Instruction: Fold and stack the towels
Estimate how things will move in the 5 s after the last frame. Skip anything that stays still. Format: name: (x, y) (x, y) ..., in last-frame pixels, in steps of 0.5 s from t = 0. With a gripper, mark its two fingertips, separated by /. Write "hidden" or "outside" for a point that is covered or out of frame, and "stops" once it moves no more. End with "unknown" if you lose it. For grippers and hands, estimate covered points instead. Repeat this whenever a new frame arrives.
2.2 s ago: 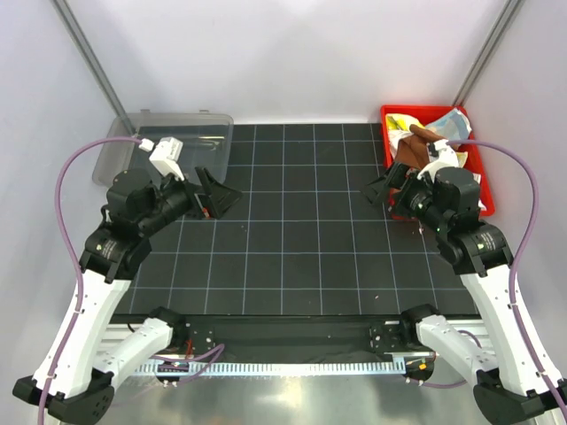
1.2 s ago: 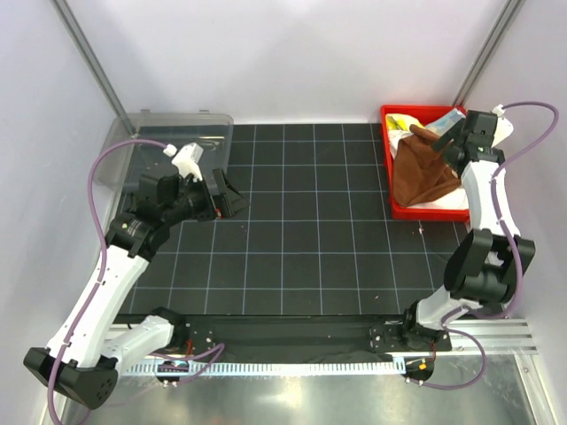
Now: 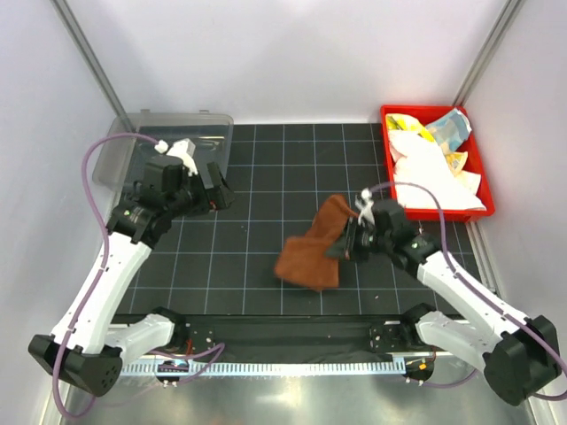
brown towel: (315, 247) (322, 255) (322, 255) (322, 255) (309, 255) (295, 255) (294, 254) (296, 253) (298, 253) (301, 238) (309, 201)
robot's left gripper: (204, 202)/(234, 195) (234, 202)/(260, 197) (300, 185)/(318, 186) (321, 216)/(327, 217) (268, 212)/(268, 212) (255, 237)/(258, 237) (238, 209)/(258, 207) (241, 216)/(260, 214) (262, 202)/(277, 200) (274, 205)/(277, 204) (260, 153)/(260, 153)
robot's right gripper: (325, 254)/(327, 254) (340, 208)/(355, 212) (353, 230)/(367, 236) (355, 229)/(368, 236) (347, 226)/(360, 233) (333, 223)/(347, 228) (325, 212)/(330, 213) (350, 231)/(350, 231) (352, 236)/(353, 236) (352, 237)/(352, 237) (377, 163)/(377, 163)

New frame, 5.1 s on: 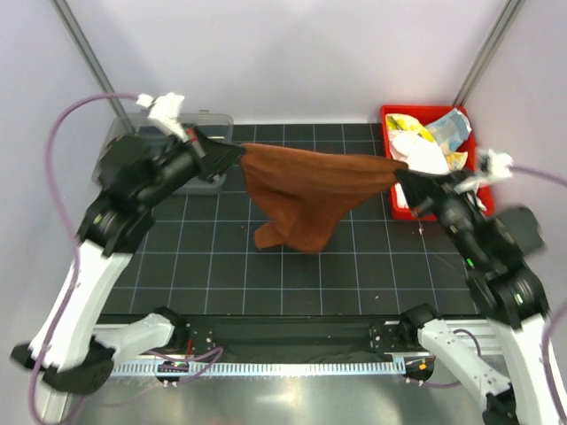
brown towel: (312, 190) (319, 199) (312, 198) (303, 173) (320, 199) (313, 220) (299, 211) (296, 202) (296, 195) (296, 195) (296, 208)
robot's left gripper: (247, 148)/(247, 148) (265, 169)/(265, 169) (255, 102)/(255, 102) (264, 116)/(264, 116) (259, 164)/(259, 164) (263, 111)/(263, 111) (260, 126)/(260, 126) (254, 123)/(254, 123) (255, 119)/(255, 119) (254, 116)/(254, 116) (250, 142)/(250, 142)
robot's right gripper: (397, 167)/(397, 167) (399, 173)/(399, 173) (367, 111)/(367, 111) (349, 105)/(349, 105) (387, 162)/(388, 161) (404, 113)/(404, 113) (339, 121)/(339, 121) (333, 125)/(334, 125) (338, 102)/(339, 102) (332, 114)/(332, 114) (340, 139)/(340, 139)

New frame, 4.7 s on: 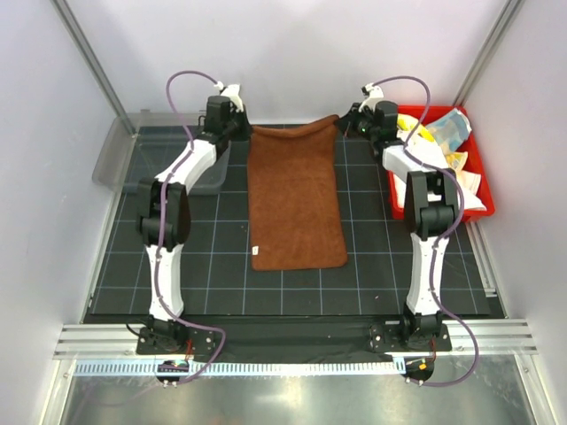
brown towel: (295, 198) (297, 218) (298, 222) (299, 226) stops
robot's left gripper: (252, 130)/(252, 130) (256, 162)/(256, 162) (261, 207)/(261, 207) (257, 223)/(257, 223) (240, 228)/(260, 226) (252, 237)/(269, 236) (240, 247)/(258, 245) (247, 243)/(268, 237) (245, 238)/(263, 226) (253, 245)/(264, 236) (251, 247)/(260, 239)
robot's right gripper: (335, 123)/(335, 123) (342, 169)/(342, 169) (347, 204)/(347, 204) (346, 226)/(349, 226) (352, 231)/(361, 235) (346, 237)/(355, 242) (349, 246)/(356, 250) (346, 246)/(353, 250) (343, 245)/(350, 249) stops

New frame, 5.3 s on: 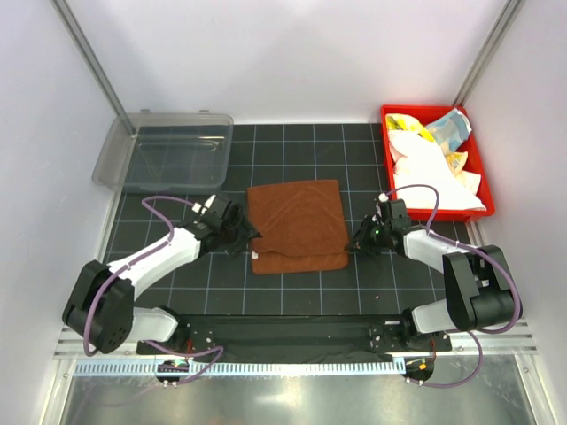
brown towel: (298, 228) (298, 228) (299, 228) (300, 228) (300, 228) (300, 228) (300, 228) (298, 233) (297, 235) (298, 238) (299, 241)
robot's left gripper: (246, 248)/(259, 235) (250, 261)/(260, 247) (257, 254)/(259, 250) (260, 244)/(260, 244) (259, 244)/(259, 244) (259, 244)/(259, 244) (256, 223)/(256, 223) (244, 260)/(244, 260) (254, 247)/(254, 247) (251, 275)/(251, 275) (259, 265)/(259, 265)
robot's right gripper: (346, 248)/(349, 250) (346, 249)/(348, 250) (347, 249)/(348, 250) (353, 245)/(353, 246) (352, 246)/(356, 248) (353, 248)/(353, 248) (352, 226)/(352, 226) (350, 256)/(350, 256) (351, 239)/(351, 239) (356, 265)/(356, 266) (355, 256)/(355, 256)

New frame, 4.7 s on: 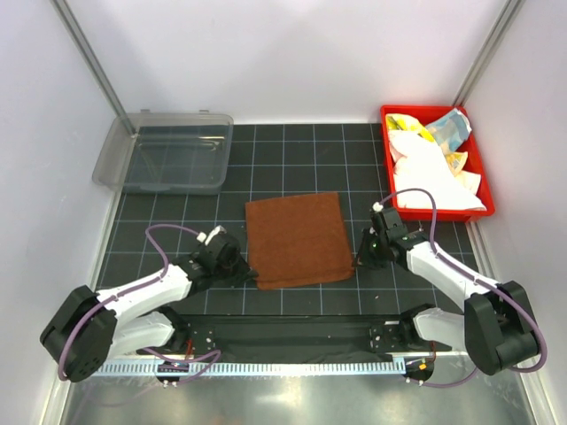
robot's left gripper: (255, 273)/(255, 273) (260, 278)/(260, 278) (257, 286)/(257, 286) (258, 283)/(271, 274) (270, 291)/(277, 287) (231, 226)/(247, 216) (233, 205)/(250, 201) (243, 205)/(257, 205) (245, 206)/(256, 207) (242, 211)/(253, 212) (250, 207)/(250, 207)
robot's right gripper: (354, 264)/(354, 264) (357, 265)/(357, 265) (359, 266)/(359, 266) (357, 260)/(363, 262) (349, 268)/(354, 270) (340, 235)/(353, 240) (337, 193)/(350, 193) (327, 193)/(336, 190) (329, 198)/(335, 196) (331, 197)/(334, 196) (333, 192)/(333, 192)

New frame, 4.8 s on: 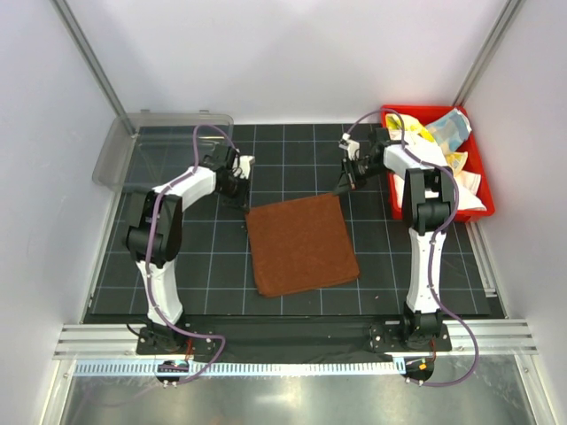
brown towel: (302, 245) (301, 238) (301, 180) (301, 202) (299, 220) (289, 203) (289, 203) (296, 211) (298, 215) stops
robot's left gripper: (247, 211)/(249, 212) (252, 198)/(252, 198) (246, 160)/(246, 160) (254, 184)/(254, 184) (249, 181)/(249, 181) (247, 156)/(257, 157) (248, 180)/(262, 180) (254, 235)/(266, 233) (250, 241)/(265, 238) (245, 254)/(258, 251) (243, 253)/(256, 249)
robot's right gripper: (334, 194)/(334, 194) (336, 189)/(336, 189) (354, 144)/(354, 144) (369, 166)/(369, 166) (349, 176)/(349, 176) (329, 159)/(336, 160) (340, 165)/(349, 168) (327, 232)/(332, 233) (340, 237)/(347, 238) (344, 254)/(348, 255) (346, 254)/(350, 255)

